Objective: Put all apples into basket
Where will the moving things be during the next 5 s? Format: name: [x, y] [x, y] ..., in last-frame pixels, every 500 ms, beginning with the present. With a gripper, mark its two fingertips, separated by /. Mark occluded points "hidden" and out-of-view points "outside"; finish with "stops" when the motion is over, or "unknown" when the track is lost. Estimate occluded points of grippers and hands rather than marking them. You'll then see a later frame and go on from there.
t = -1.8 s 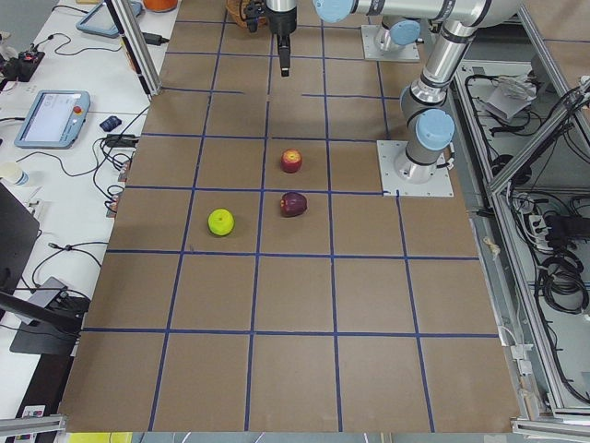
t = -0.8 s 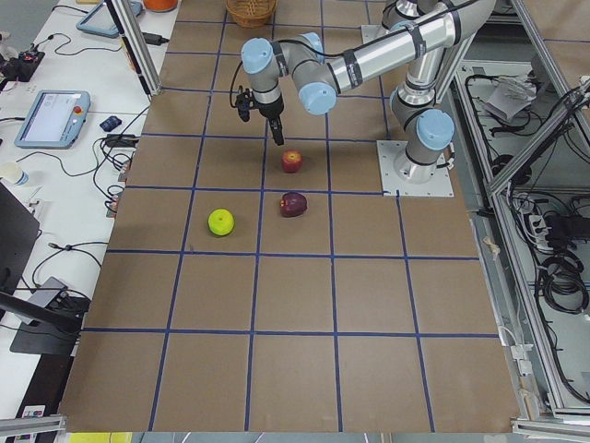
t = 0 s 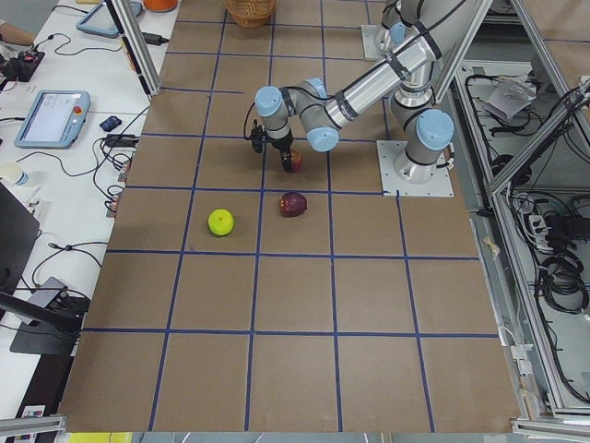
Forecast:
red-yellow apple: [291, 162] [285, 156] [275, 122] [265, 86] [264, 89] [264, 90] [264, 90] [264, 90] [264, 90] [262, 89] [260, 77]
dark red apple: [293, 204] [293, 204] [293, 204] [293, 204] [293, 204] [293, 204] [293, 204] [293, 204] [293, 204] [291, 202] [284, 190]
robot's left gripper: [291, 170]/[288, 150] [289, 167]/[287, 150] [266, 114]/[262, 99] [268, 92]/[264, 78] [262, 92]/[258, 75] [239, 107]/[237, 87] [260, 176]/[261, 152] [284, 202]/[284, 178] [291, 210]/[292, 187] [292, 215]/[294, 196] [278, 199]/[280, 180]
robot's right gripper: outside outside outside outside [286, 5]/outside [277, 20]/[280, 8] [267, 59]/[273, 46] [264, 81]/[271, 69] [264, 92]/[271, 79] [264, 97]/[271, 84] [260, 84]/[266, 73]

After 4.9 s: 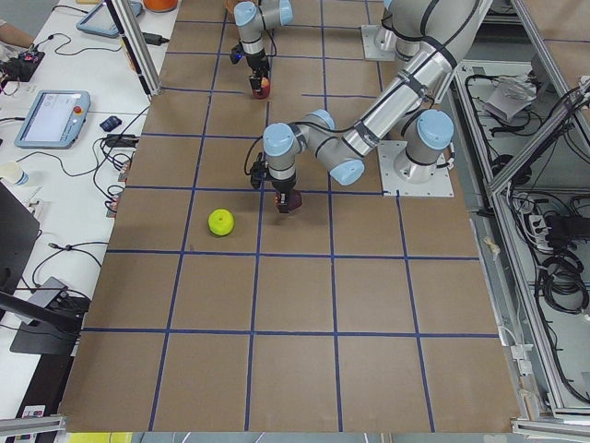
red-yellow apple: [261, 89] [256, 37] hidden hidden hidden hidden hidden hidden hidden hidden hidden
dark red apple: [289, 200] [269, 151] [265, 127] [263, 105] [262, 88] hidden hidden hidden [263, 88] stops
robot's left gripper: [283, 207]/[285, 188] [266, 152]/[264, 134] [262, 103]/[258, 87] [265, 93]/[262, 78] [260, 95]/[257, 77] [237, 100]/[234, 80] [220, 165]/[225, 145] [222, 216]/[229, 193] [226, 231]/[232, 208] [225, 233]/[230, 210] [221, 231]/[226, 208]
robot's right gripper: [261, 91]/[267, 81] [256, 33]/[263, 23] outside outside outside outside outside outside [259, 32]/[259, 20] [252, 68]/[253, 55] [257, 84]/[259, 71]

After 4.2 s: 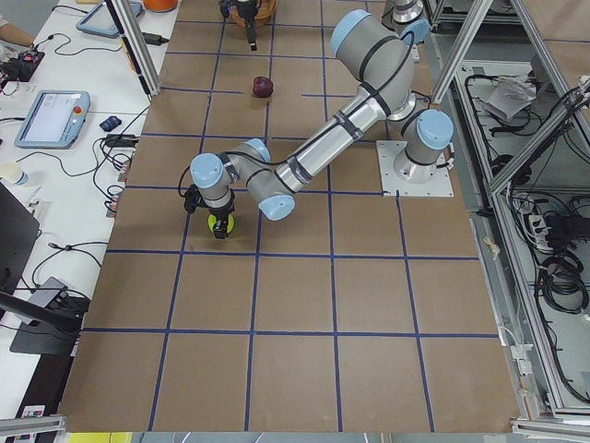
green apple: [220, 221] [220, 221] [219, 221] [218, 220] [216, 220] [224, 187] [238, 137] [251, 86] [258, 85] stops
robot's left gripper: [226, 234]/[232, 211] [223, 231]/[229, 208] [219, 232]/[225, 208] [218, 232]/[224, 208] [215, 227]/[221, 206] [213, 183]/[217, 163] [229, 120]/[227, 102] [253, 91]/[249, 76] [262, 90]/[258, 76] [243, 93]/[240, 75] [248, 92]/[247, 72]
robot's right gripper: [256, 48]/[256, 35] [252, 77]/[255, 64] [258, 88]/[261, 74] [259, 94]/[262, 81] [260, 94]/[263, 84] [253, 51]/[257, 41] [253, 0]/outside outside [252, 3]/outside [258, 0]/outside outside

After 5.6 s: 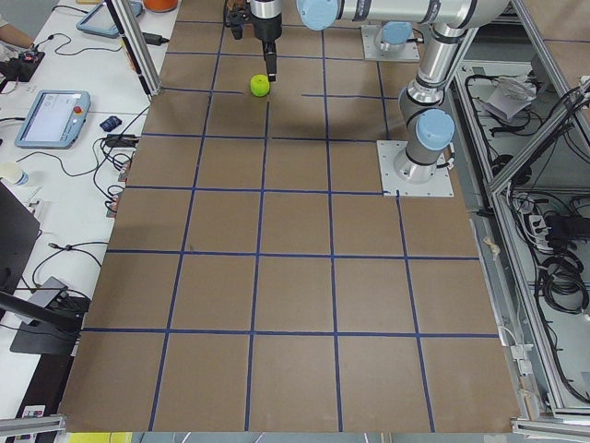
robot's left gripper: [271, 82]/[269, 62] [279, 77]/[277, 58] stops
robot's right gripper: outside [249, 26]/[251, 14] [249, 62]/[254, 49] [251, 84]/[256, 71] [255, 89]/[260, 76] [259, 92]/[263, 79] [255, 72]/[260, 60] [249, 11]/[256, 1] outside [250, 3]/outside [250, 7]/outside

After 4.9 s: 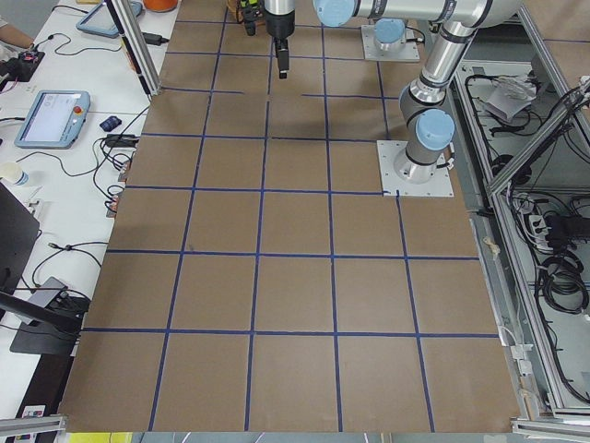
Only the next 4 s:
robot's right gripper: [250, 7]/outside [251, 6]/outside outside outside outside outside outside outside outside

